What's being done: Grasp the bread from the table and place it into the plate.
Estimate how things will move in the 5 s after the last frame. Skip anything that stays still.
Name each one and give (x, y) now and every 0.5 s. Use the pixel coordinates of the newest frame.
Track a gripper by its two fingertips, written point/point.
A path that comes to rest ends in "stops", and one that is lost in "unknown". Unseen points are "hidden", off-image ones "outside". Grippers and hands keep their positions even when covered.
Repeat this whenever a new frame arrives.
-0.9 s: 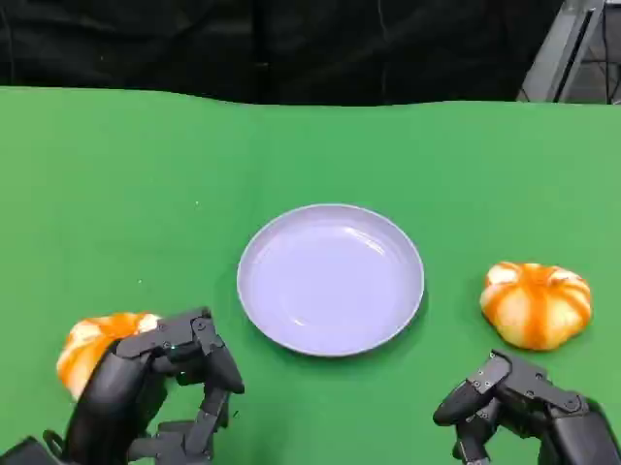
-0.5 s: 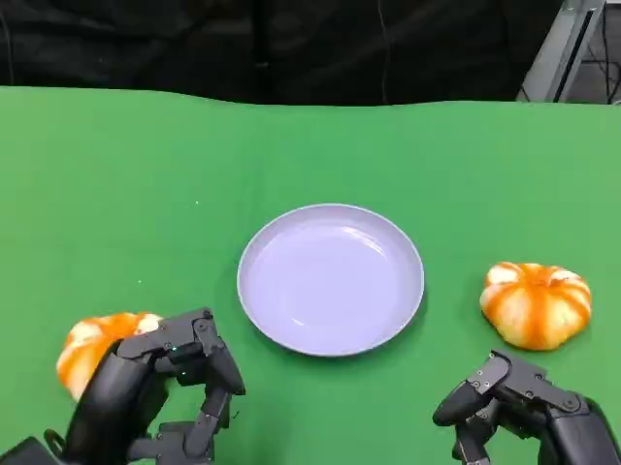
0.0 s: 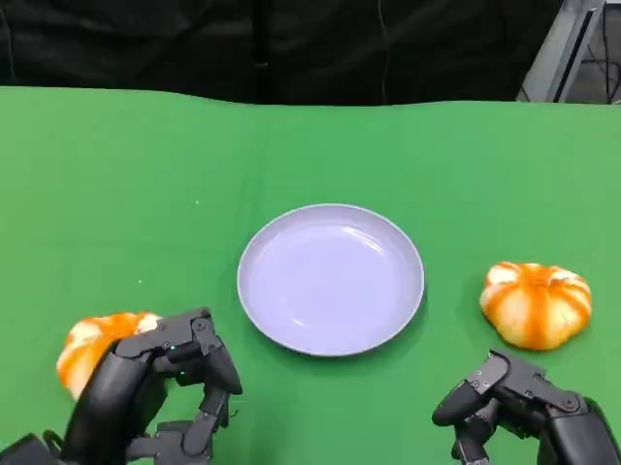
orange-striped bread bun: (116, 357) (116, 357) (116, 357) (116, 357) (113, 357) (185, 317) (258, 278) (317, 256) (324, 276) (318, 289) (312, 289)
left gripper: (219, 369)/(239, 392) (236, 391)/(243, 304) (187, 408)/(189, 279) (155, 389)/(152, 273) (146, 380)/(148, 318) (215, 339)/(218, 289) (284, 299)/(288, 260) (340, 275)/(346, 242) (343, 302)/(365, 235) (329, 317)/(357, 208) (336, 310)/(332, 173)
right gripper: (463, 412)/(435, 419) (461, 414)/(433, 421) (460, 414)/(432, 421) (453, 410)/(424, 418) (453, 413)/(424, 420) (451, 411)/(422, 419) (449, 409)/(420, 417) stops

